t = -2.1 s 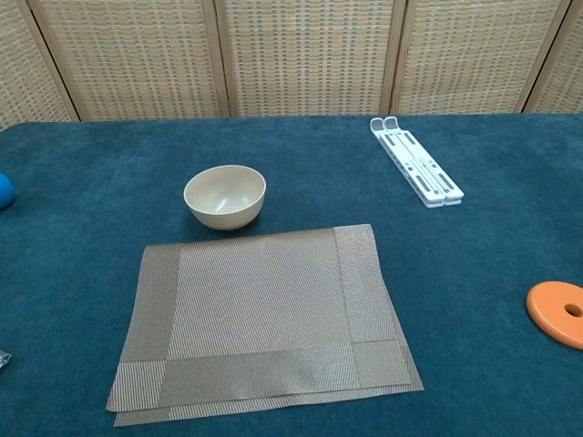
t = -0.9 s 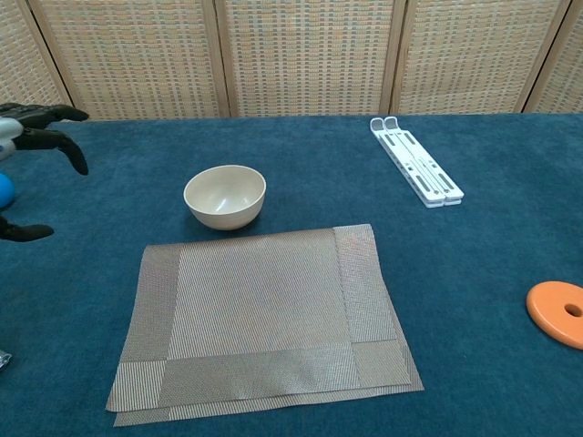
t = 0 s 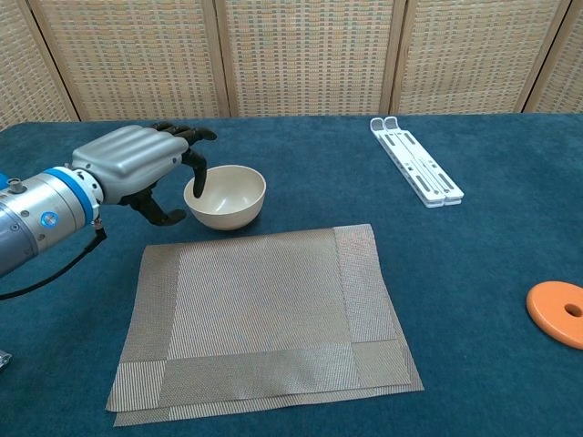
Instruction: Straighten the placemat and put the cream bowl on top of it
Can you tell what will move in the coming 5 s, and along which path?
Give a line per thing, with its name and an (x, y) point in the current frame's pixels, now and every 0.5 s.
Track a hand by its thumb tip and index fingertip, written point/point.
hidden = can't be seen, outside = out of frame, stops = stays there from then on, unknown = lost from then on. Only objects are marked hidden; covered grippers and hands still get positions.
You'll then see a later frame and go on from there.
cream bowl: (225, 197) (225, 197) (218, 194) (160, 172) (62, 165) (25, 195) (14, 216) stops
left robot hand: (183, 214)/(197, 195) (192, 226)/(206, 209) (199, 228)/(203, 214) (140, 207)/(142, 195) (40, 202)/(40, 190) (4, 226)/(3, 212) (0, 234)/(3, 214) (0, 205)/(13, 174) (34, 238)/(55, 211) (92, 323)/(122, 300) (77, 373)/(99, 359)

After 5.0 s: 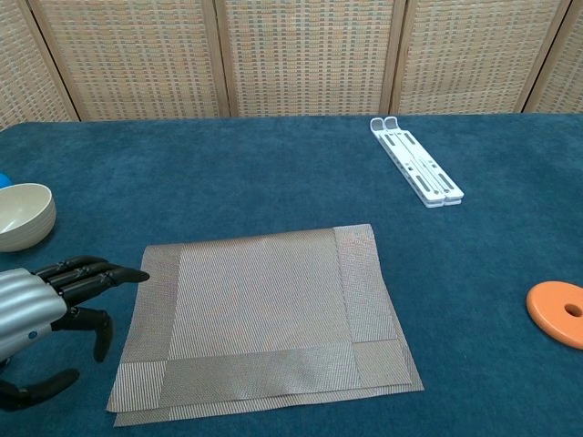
brown woven placemat: (262, 322) (262, 322) (262, 322) (263, 322) (265, 322) (267, 320) (267, 317) (265, 298) (269, 257) (268, 260) (266, 281)
left robot hand: (77, 373)/(99, 359) (89, 396)/(113, 381) (100, 406)/(121, 392) (112, 411)/(124, 402) (120, 402)/(125, 398) (128, 381)/(132, 379) (178, 262)/(183, 258) (208, 173)/(213, 168) (192, 131)/(199, 124) (174, 128)/(189, 101) (138, 145)/(159, 83)

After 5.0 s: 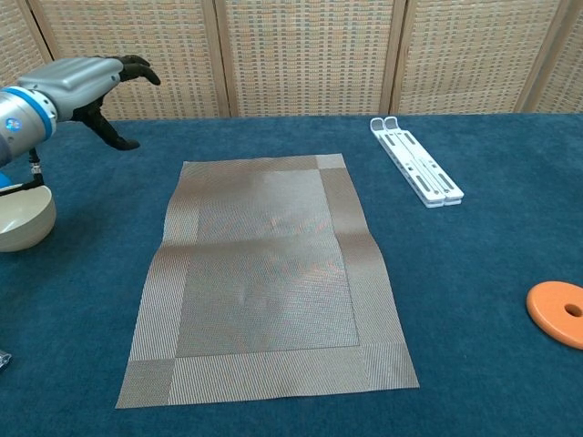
brown woven placemat: (266, 281) (266, 281) (266, 281) (266, 281) (266, 281) (266, 281) (266, 281) (264, 280) (261, 278) (258, 275) (257, 273)
left robot hand: (138, 145)/(159, 83) (71, 176)/(97, 86) outside outside outside outside outside outside outside outside outside
right robot hand: outside outside outside (551, 325)/(493, 183) (443, 376)/(391, 239) (411, 395)/(366, 267) (409, 394)/(370, 273) (393, 389)/(359, 270) (371, 372)/(340, 256) (353, 347)/(331, 259) (361, 331)/(356, 299)

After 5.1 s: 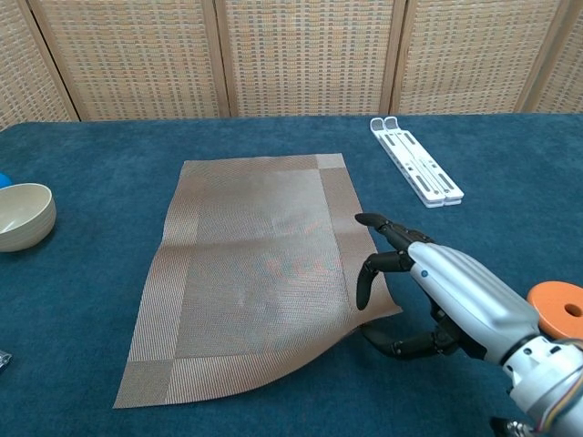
brown woven placemat: (257, 273) (257, 273) (264, 267) (321, 269) (389, 270) (426, 272) (424, 277) (424, 277) (424, 277) (425, 277) (430, 277)
left robot hand: outside outside outside outside outside outside (39, 228)/(78, 127) (129, 220)/(177, 130) (192, 236)/(240, 162) (215, 246)/(262, 182) (234, 236)/(274, 190)
right robot hand: (363, 328)/(361, 307) (369, 321)/(369, 310) (393, 301)/(395, 291) (490, 260)/(487, 247) outside outside outside outside outside outside outside

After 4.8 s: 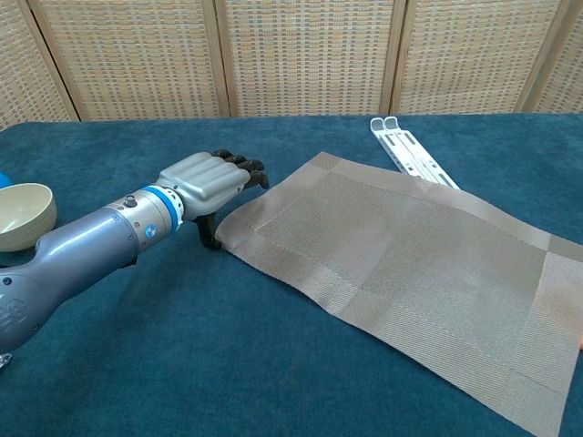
brown woven placemat: (426, 277) (434, 277) (422, 279) (392, 283) (352, 299) (339, 317) (337, 326) (313, 328) (307, 331) stops
left robot hand: (220, 246)/(266, 187) (250, 225)/(282, 194) (252, 220)/(268, 207) (219, 229)/(234, 216) (173, 271)/(193, 256) (147, 323)/(173, 306) (137, 349)/(166, 331) (102, 340)/(151, 300) (51, 333)/(143, 210) outside outside

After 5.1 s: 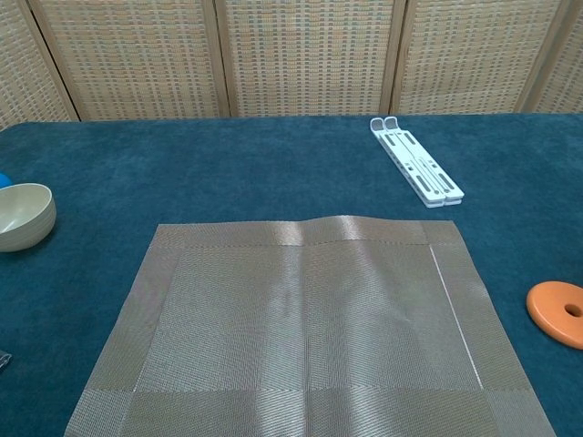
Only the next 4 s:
cream bowl: (15, 217) (15, 217) (18, 214) (37, 210) (85, 198) (197, 215) (283, 265) (300, 282) (300, 282)
left robot hand: outside outside (0, 229)/(0, 218) (0, 222)/(0, 216) (42, 217)/(46, 212) (152, 234)/(157, 228) (235, 283)/(242, 277) (206, 288)/(233, 240) (139, 270)/(191, 162)

